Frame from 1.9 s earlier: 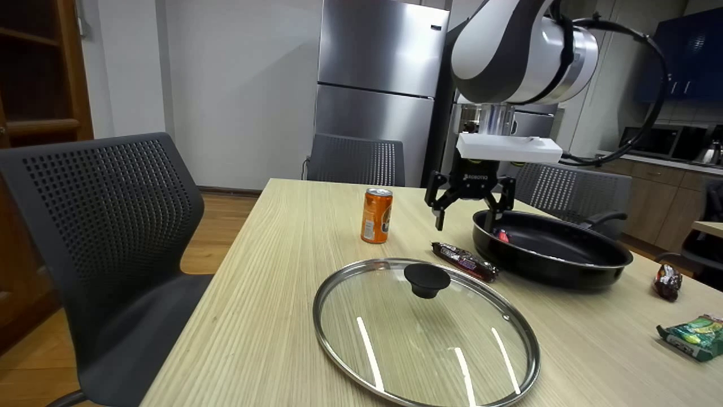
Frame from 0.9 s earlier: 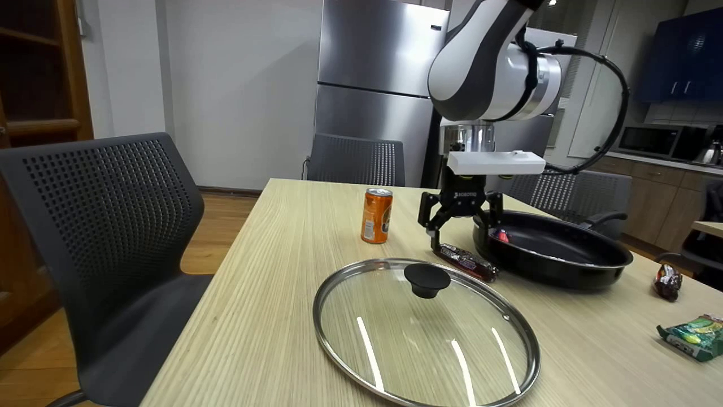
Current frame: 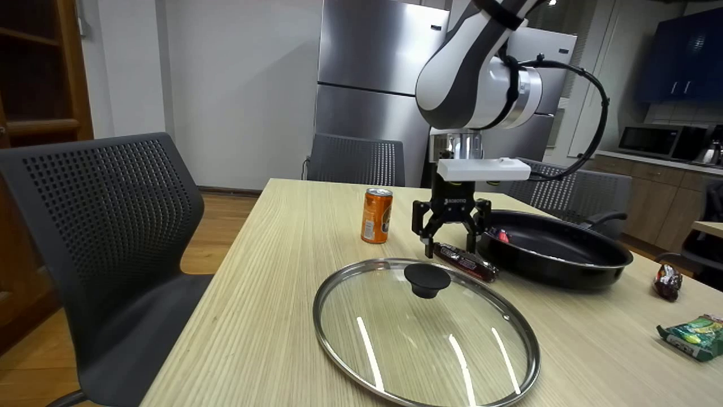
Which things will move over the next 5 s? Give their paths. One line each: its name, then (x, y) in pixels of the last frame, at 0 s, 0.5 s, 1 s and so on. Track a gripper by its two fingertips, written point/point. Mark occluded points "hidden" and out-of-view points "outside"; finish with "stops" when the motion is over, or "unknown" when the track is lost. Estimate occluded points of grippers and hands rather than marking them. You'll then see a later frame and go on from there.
long dark candy bar: (464, 261) (458, 261) (455, 256) (455, 239) (464, 218) (483, 213) (507, 220) (531, 228) (540, 234) (535, 238) (530, 240)
gripper: (469, 254)/(430, 258) (456, 259)/(441, 260) (451, 257)/(442, 258) (452, 237)/(444, 238) (459, 214)/(452, 214) (479, 204)/(471, 203) (506, 211)/(499, 210) (532, 226)/(524, 224) (543, 236)/(535, 234) (538, 240)/(529, 238) (527, 240)/(518, 238)

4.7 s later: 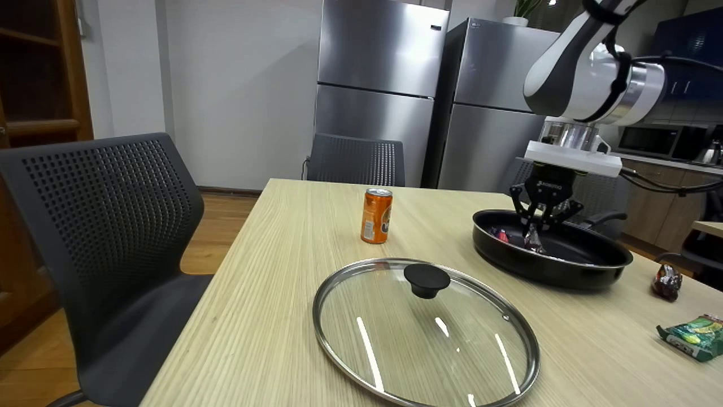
long dark candy bar: (533, 240) (528, 240) (522, 241) stops
gripper: (534, 240)/(526, 237) (524, 242)/(516, 240) (530, 244)/(503, 236) (541, 236)/(498, 224) (557, 228)/(511, 215) (590, 227)/(538, 214) (641, 243)/(580, 227) (699, 260)/(627, 241) outside/(656, 243) (720, 267)/(650, 246) (715, 277)/(649, 257)

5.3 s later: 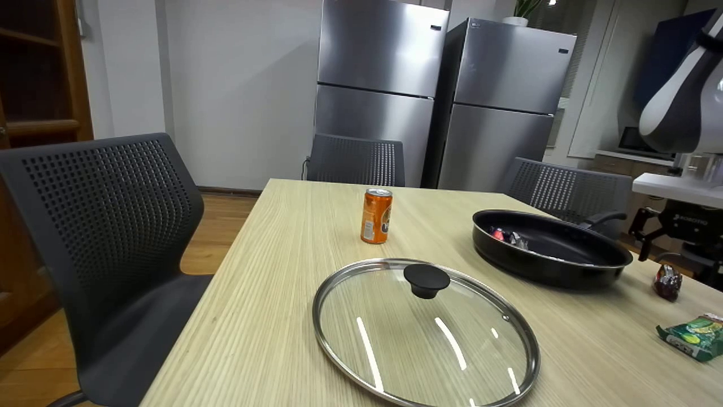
brown wrapped snack: (668, 282) (668, 282) (662, 280) (660, 276) (669, 263) (672, 241) (645, 214) (595, 208) (558, 218) (545, 236) (540, 241)
gripper: (710, 282)/(645, 262) (704, 286)/(641, 266) (689, 288)/(646, 273) (669, 281)/(661, 279) (678, 268)/(670, 265) (688, 245)/(679, 242) (654, 216)/(646, 214) (604, 206)/(597, 204) (565, 219)/(558, 217) (554, 236)/(547, 234) (547, 241)/(541, 240)

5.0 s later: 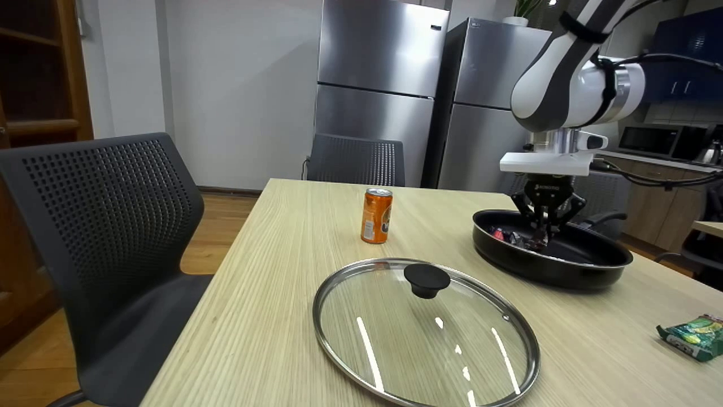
gripper: (547, 241)/(541, 240) (545, 244)/(537, 242) (557, 241)/(523, 236) (570, 226)/(524, 217) (585, 226)/(535, 214) (623, 236)/(563, 222) (675, 246)/(603, 229) (685, 253)/(609, 235) (684, 257)/(607, 239) (700, 272)/(619, 252) outside/(649, 272)

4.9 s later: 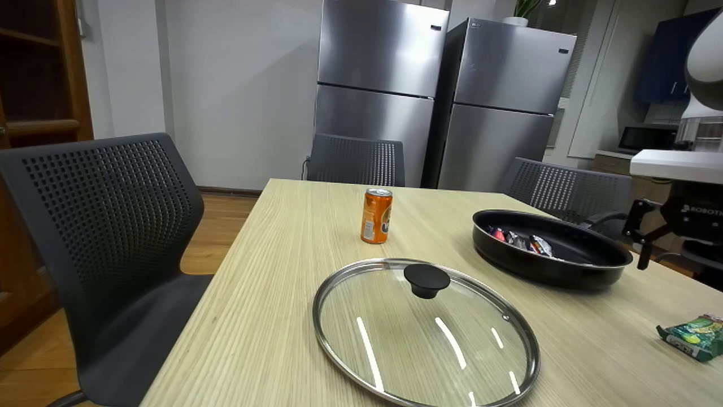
green snack packet: (695, 337) (695, 337) (695, 337) (695, 337) (695, 337) (690, 333) (684, 329) (702, 325) (708, 293) (677, 256) (640, 219)
gripper: outside/(645, 270) outside/(660, 283) outside/(659, 300) outside/(656, 313) outside/(654, 317) outside/(659, 321) (701, 335)/(668, 323) outside/(690, 321) outside/(696, 292) (710, 265)/(678, 255) (655, 225)/(629, 217)

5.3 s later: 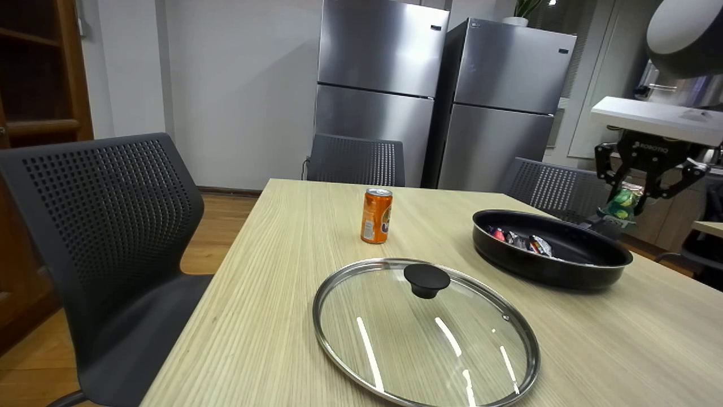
green snack packet: (621, 205) (596, 214) (586, 235) (580, 245) (577, 250) (581, 256) stops
gripper: (635, 212)/(612, 204) (610, 220)/(588, 213) (602, 240)/(582, 234) (594, 252)/(574, 247) (590, 260)/(570, 254) (605, 258)/(559, 245) (610, 248)/(559, 233) (604, 235)/(550, 220) (587, 228)/(531, 211) (564, 237)/(504, 222) (539, 251)/(474, 238)

